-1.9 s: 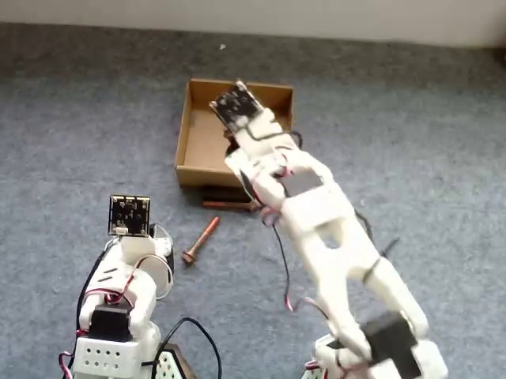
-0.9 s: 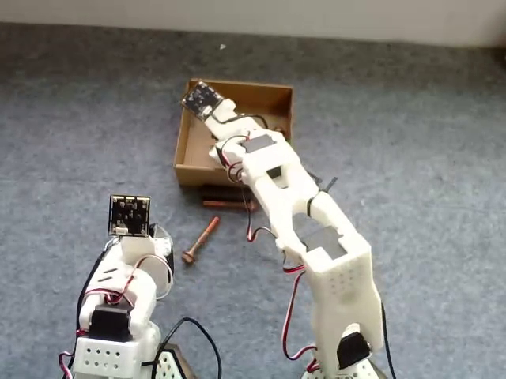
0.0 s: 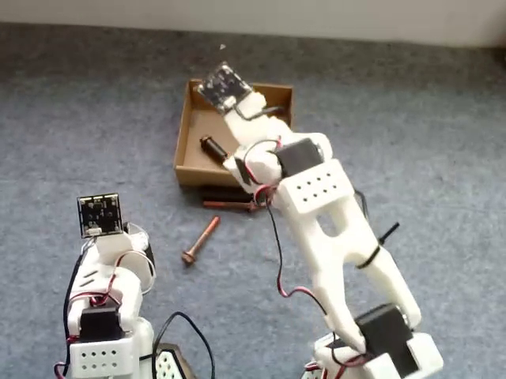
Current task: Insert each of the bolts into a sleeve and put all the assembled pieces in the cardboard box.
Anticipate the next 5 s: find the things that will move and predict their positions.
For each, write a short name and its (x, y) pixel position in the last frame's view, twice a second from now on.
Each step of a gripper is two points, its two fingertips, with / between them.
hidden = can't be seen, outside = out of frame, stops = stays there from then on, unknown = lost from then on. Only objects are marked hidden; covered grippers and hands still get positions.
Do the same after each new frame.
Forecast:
copper bolt: (232, 205) (232, 205) (232, 205) (232, 205) (232, 205) (241, 226) (238, 249) stops
right gripper: (234, 157)/(254, 146) (230, 173)/(250, 161) (227, 188)/(246, 176) (224, 197)/(243, 184) (225, 199)/(243, 186) (232, 211)/(248, 198) (242, 223)/(259, 210) (239, 226)/(256, 213) (236, 229)/(254, 216) (244, 230)/(255, 221) (259, 225)/(272, 217)

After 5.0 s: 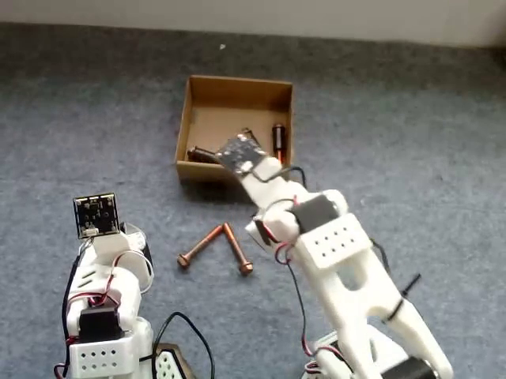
copper bolt: (200, 246) (200, 246) (200, 246) (200, 246) (200, 246) hidden hidden (200, 246) (200, 246) (187, 260) (187, 260)
black sleeve: hidden (305, 223) (323, 220) (336, 215) (349, 209) stops
left gripper: (124, 232)/(130, 232) (125, 232)/(131, 232) (126, 230)/(132, 231) (143, 213)/(148, 215) (160, 197)/(164, 199) (181, 204)/(185, 211) (204, 217)/(208, 231) (225, 229)/(223, 249) (236, 230)/(229, 250) (239, 235)/(235, 244) (236, 225)/(235, 235)
right gripper: (259, 225)/(272, 217) (301, 226)/(316, 221) (315, 222)/(332, 220) (327, 213)/(345, 213) (339, 205)/(358, 207) stops

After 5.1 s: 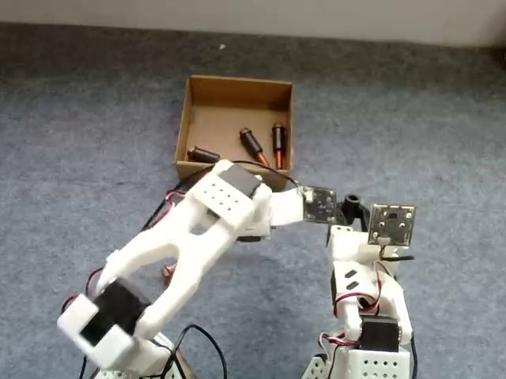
copper bolt: hidden hidden (237, 215) (233, 206) (215, 183) (206, 171) (210, 175) (215, 180) (228, 186) (229, 188) (237, 193)
black sleeve: (351, 208) (351, 208) (342, 207) (301, 212) (263, 206) (239, 202) stops
left gripper: (236, 223)/(235, 233) (224, 219)/(228, 228) (232, 208)/(240, 217) (227, 201)/(241, 212) (205, 181)/(221, 183) (194, 169)/(212, 168) (198, 173)/(216, 173) (202, 176)/(221, 178) (215, 183)/(235, 186) (217, 182)/(235, 186) (222, 185)/(239, 191)
right gripper: (341, 203)/(360, 205) (341, 203)/(360, 205) (331, 203)/(351, 205) (291, 211)/(309, 206) (251, 207)/(269, 196) (227, 206)/(245, 189) (226, 206)/(244, 189) (226, 207)/(244, 189) (228, 207)/(244, 190) stops

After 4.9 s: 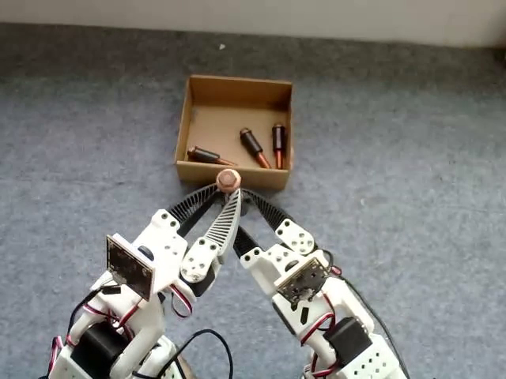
copper bolt: (235, 192) (244, 197) (247, 199) (273, 193) (274, 209) (256, 199) hidden hidden hidden (223, 152) (219, 152)
black sleeve: (240, 202) (246, 201) (247, 201) (273, 193) (273, 208) (255, 201) (226, 147) (223, 146) (223, 146) (218, 147) (214, 149)
left gripper: (222, 184)/(240, 189) (222, 191)/(236, 201) (213, 192)/(242, 207) (161, 182)/(167, 183) (129, 219)/(135, 220) (129, 221)/(135, 222) (130, 221)/(136, 222) (131, 221)/(137, 222) (131, 221)/(137, 222) (126, 222)/(132, 223) (111, 224)/(118, 225)
right gripper: (229, 206)/(244, 189) (235, 205)/(251, 186) (235, 205)/(254, 185) (260, 194)/(282, 180) (261, 207)/(281, 197) (246, 203)/(265, 194) (221, 149)/(235, 141) (217, 148)/(231, 140) (217, 149)/(232, 139) (219, 156)/(238, 144) (213, 171)/(231, 159)

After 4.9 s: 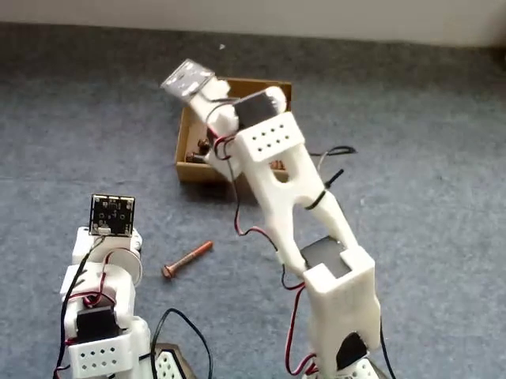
black sleeve: (212, 189) hidden hidden hidden hidden hidden hidden hidden (308, 219) (317, 214) (317, 214)
left gripper: (115, 223)/(122, 224) (96, 227)/(102, 227) (90, 228)/(96, 227) (87, 228)/(93, 227) (87, 228)/(93, 227) (87, 228)/(93, 227) (90, 227)/(96, 227) (95, 226)/(102, 225) (101, 224)/(107, 224) (121, 204)/(129, 207) (172, 227)/(191, 242)
right gripper: (215, 167)/(233, 155) (206, 189)/(223, 178) (205, 195)/(222, 183) (206, 197)/(222, 183) (209, 196)/(222, 184) (213, 195)/(223, 186) (232, 200)/(242, 193) (262, 209)/(274, 203) (292, 218)/(306, 213) (309, 218)/(326, 215) (309, 218)/(326, 215)

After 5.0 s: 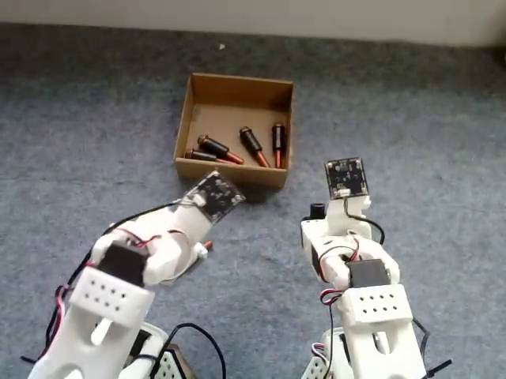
copper bolt: (187, 260) hidden hidden hidden hidden hidden (195, 234) (187, 236) (180, 239) stops
left gripper: (172, 227)/(191, 242) (176, 244)/(195, 261) (182, 248)/(196, 263) (186, 251)/(195, 260) (189, 242)/(197, 248) (192, 230)/(201, 234) (191, 221)/(201, 223) (176, 225)/(184, 222) (160, 229)/(167, 222) (149, 227)/(160, 222) (142, 219)/(156, 221)

